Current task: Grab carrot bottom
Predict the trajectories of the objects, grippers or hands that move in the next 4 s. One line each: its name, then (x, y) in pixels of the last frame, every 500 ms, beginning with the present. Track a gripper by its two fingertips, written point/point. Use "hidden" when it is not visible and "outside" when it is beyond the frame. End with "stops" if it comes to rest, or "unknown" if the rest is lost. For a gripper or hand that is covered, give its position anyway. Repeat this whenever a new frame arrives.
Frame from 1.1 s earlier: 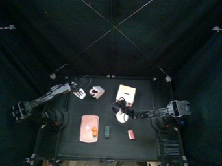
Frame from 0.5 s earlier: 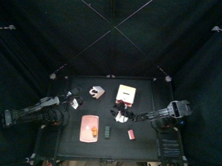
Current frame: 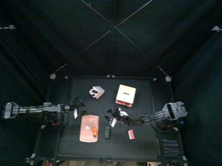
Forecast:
right gripper: (105, 116)/(106, 112) (100, 123)/(101, 118) (95, 129)/(96, 124) (94, 130)/(95, 125) (93, 131)/(94, 125) stops

